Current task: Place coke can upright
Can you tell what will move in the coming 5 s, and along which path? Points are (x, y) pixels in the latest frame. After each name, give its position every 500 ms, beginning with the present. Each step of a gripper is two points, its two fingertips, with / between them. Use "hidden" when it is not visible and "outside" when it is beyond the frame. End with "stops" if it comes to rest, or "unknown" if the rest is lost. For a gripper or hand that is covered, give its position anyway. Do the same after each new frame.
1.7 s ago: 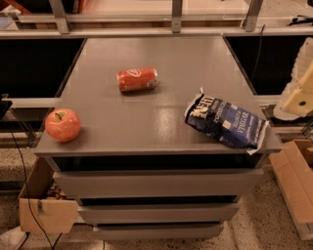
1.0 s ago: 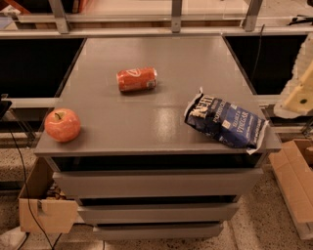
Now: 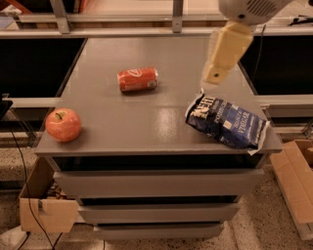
red coke can: (137, 80) (137, 80) (137, 80) (137, 80) (137, 80) (137, 80) (137, 80) (137, 80) (137, 81) (135, 78) (129, 67)
robot gripper: (208, 86)/(211, 58) (184, 89)/(184, 63) (170, 89)/(168, 64) (161, 88)/(158, 64) (152, 88)/(147, 63) (146, 91)/(142, 66) (141, 94)/(137, 68) (136, 96)/(134, 71) (135, 95)/(134, 75) (131, 91)/(132, 75) (124, 81)/(126, 64)

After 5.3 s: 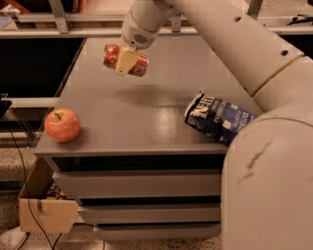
red coke can: (125, 61) (116, 58) (113, 54) (111, 58) (108, 61) (105, 61) (103, 59) (104, 59) (105, 60) (106, 61) (107, 63)
robot gripper: (119, 74)/(122, 57) (107, 70)/(112, 53) (104, 66)/(110, 49) (101, 69)/(107, 52) (96, 71)/(105, 52) (92, 69)/(104, 49) (90, 65)/(104, 46) (91, 65)/(105, 47) (92, 66)/(106, 48) (93, 67)/(107, 49) (94, 68)/(108, 51)

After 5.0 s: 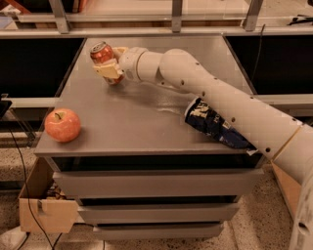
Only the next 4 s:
red coke can: (107, 63) (107, 65) (110, 65) (113, 65) (117, 65) stops
robot gripper: (94, 68)/(108, 51) (95, 69)/(109, 52) (93, 72)/(115, 50) (91, 77)/(122, 47) (89, 82)/(130, 44) (91, 81)/(132, 43) (97, 78)/(139, 38) (104, 76)/(146, 35) (111, 76)/(154, 35)

